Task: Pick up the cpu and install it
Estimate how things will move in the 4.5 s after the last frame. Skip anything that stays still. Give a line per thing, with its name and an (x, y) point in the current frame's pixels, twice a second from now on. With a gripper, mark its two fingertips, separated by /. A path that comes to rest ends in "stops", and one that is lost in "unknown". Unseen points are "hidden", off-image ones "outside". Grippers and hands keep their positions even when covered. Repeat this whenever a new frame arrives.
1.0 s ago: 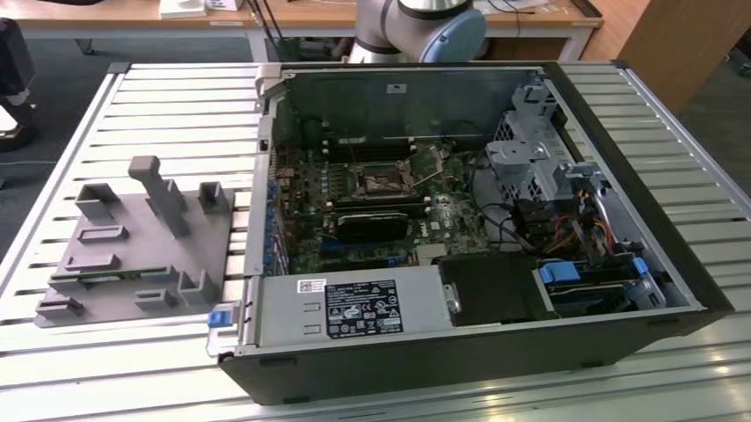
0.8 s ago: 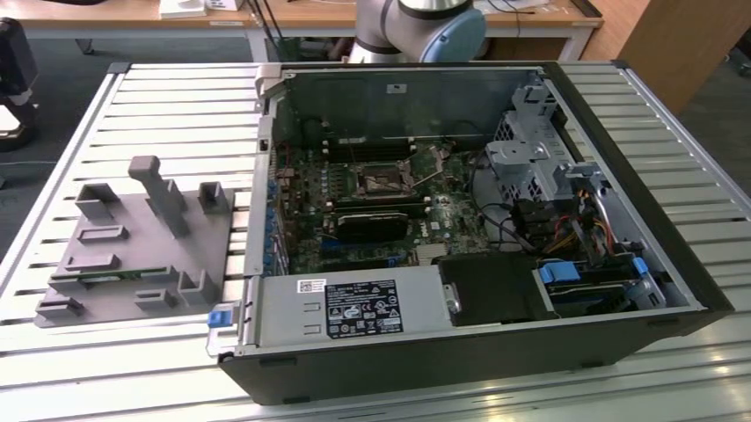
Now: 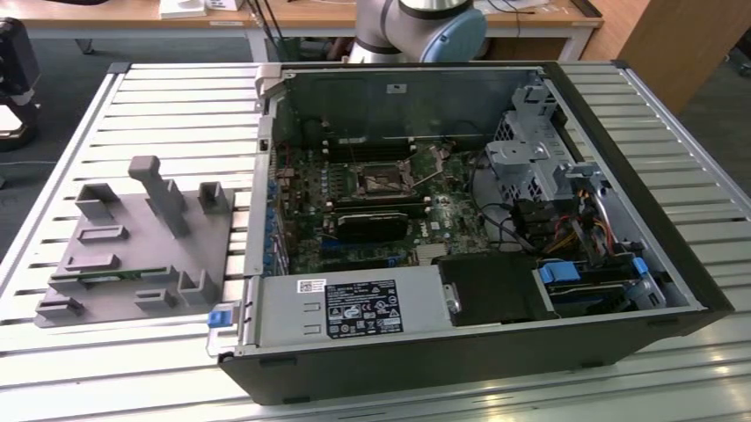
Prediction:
silver square CPU: (2, 121) (6, 121) (10, 121) (20, 122) (33, 122) (45, 121) (58, 121) (72, 120) (86, 119) (101, 118)
gripper: (34, 134)/outside (37, 134)/outside (45, 134)/outside (56, 133)/(8, 135) (70, 133)/(22, 134) (81, 132)/(34, 134) (92, 132)/(46, 133) (105, 132)/(59, 133) (118, 131)/(73, 132) (133, 130)/(87, 132)

